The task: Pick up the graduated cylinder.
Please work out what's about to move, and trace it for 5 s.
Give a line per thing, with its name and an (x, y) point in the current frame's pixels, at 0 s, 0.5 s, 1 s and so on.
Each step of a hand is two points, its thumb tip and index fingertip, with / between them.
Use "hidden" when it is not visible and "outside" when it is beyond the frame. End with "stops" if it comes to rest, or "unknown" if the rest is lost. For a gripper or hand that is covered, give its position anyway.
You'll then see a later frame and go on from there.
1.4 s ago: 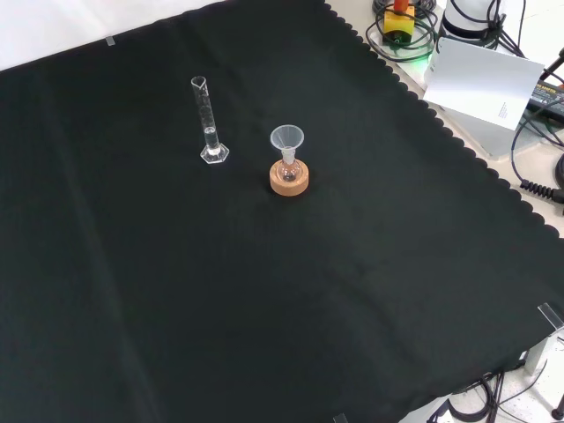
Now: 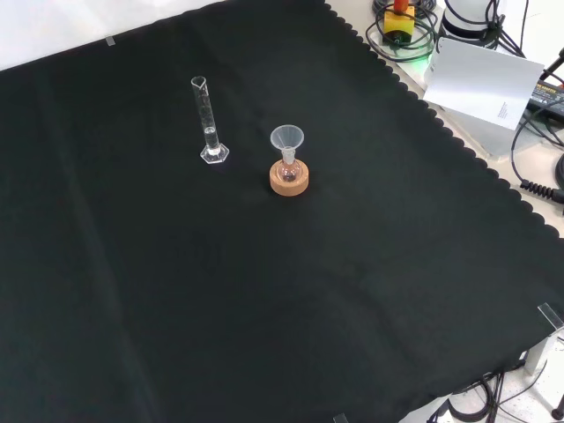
robot hand: outside outside outside (214, 26)/(163, 17) outside outside outside outside (236, 87)/(181, 80) (232, 95)/(179, 92) (232, 106)/(180, 104)

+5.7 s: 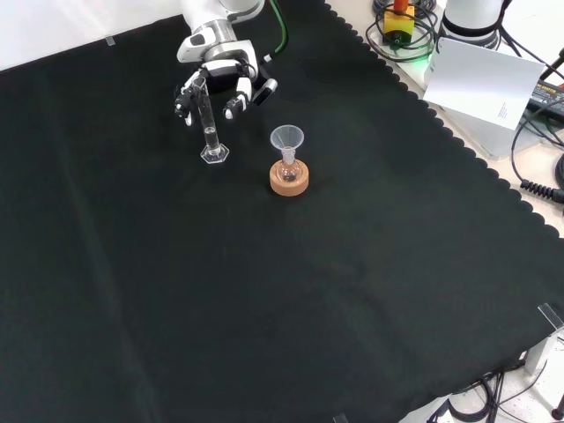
glass graduated cylinder: (208, 123) (208, 123) (208, 123) (208, 123) (208, 123) (208, 122) (209, 121) (208, 116) (205, 109) (216, 98) (235, 83)
robot hand: (228, 115)/(180, 112) (226, 117)/(181, 115) (227, 118)/(183, 116) (225, 117)/(184, 116) (224, 120)/(185, 120) (222, 122)/(188, 122) (218, 122)/(191, 123) (215, 118)/(193, 120) (215, 112)/(192, 115) (226, 101)/(203, 105) (246, 87)/(222, 91)

